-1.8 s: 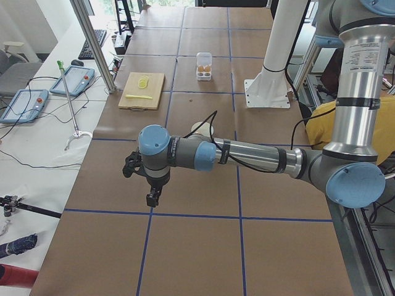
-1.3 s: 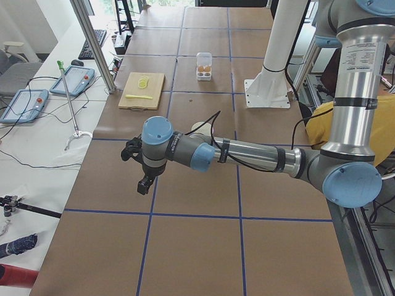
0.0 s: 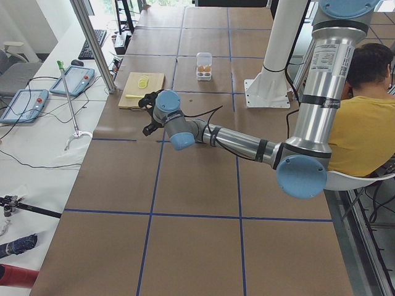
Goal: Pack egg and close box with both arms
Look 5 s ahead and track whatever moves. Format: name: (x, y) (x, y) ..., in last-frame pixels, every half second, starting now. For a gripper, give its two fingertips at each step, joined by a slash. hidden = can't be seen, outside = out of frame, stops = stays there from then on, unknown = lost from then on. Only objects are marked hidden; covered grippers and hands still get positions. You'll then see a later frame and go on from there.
brown egg: hidden hidden hidden (202, 134) (202, 134) (202, 134) (202, 134) (202, 134) (201, 130) (199, 127) (194, 117)
robot's left gripper: (149, 133)/(164, 123) (172, 121)/(184, 111) (188, 126)/(194, 119) (195, 133)/(200, 126) (198, 135)/(203, 128) (199, 137)/(204, 130) (198, 135)/(204, 127) (199, 136)/(205, 128) (199, 136)/(205, 129) (197, 131)/(202, 125) (187, 123)/(193, 118)

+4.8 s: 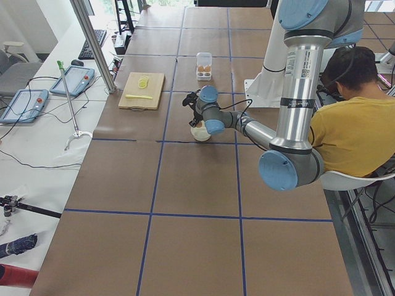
brown egg: (199, 125) (188, 107) (179, 89) (191, 75) (199, 72) (205, 72) (206, 73) (207, 73) hidden hidden hidden
robot's left gripper: (193, 126)/(199, 121) (178, 113)/(185, 110) (175, 86)/(183, 86) (188, 71)/(195, 71) (199, 69)/(205, 68) (202, 68)/(208, 67) (203, 68)/(209, 67) (201, 69)/(210, 67) (197, 68)/(209, 65) (189, 68)/(201, 66) (166, 83)/(179, 79)

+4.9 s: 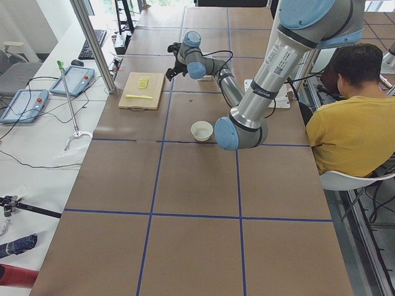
robot's left gripper: (169, 81)/(182, 77) (144, 106)/(157, 97) (132, 159)/(140, 144) (149, 207)/(154, 187) (166, 222)/(171, 199) (167, 223)/(175, 200) (165, 221)/(173, 198) stops
robot's right gripper: (195, 4)/outside (196, 4)/outside (197, 4)/outside (197, 5)/(196, 1) (197, 4)/(195, 1) (197, 14)/(196, 11) (198, 38)/(198, 37) (200, 60)/(200, 60) (201, 63)/(201, 63) (197, 53)/(197, 53) (194, 30)/(194, 30)

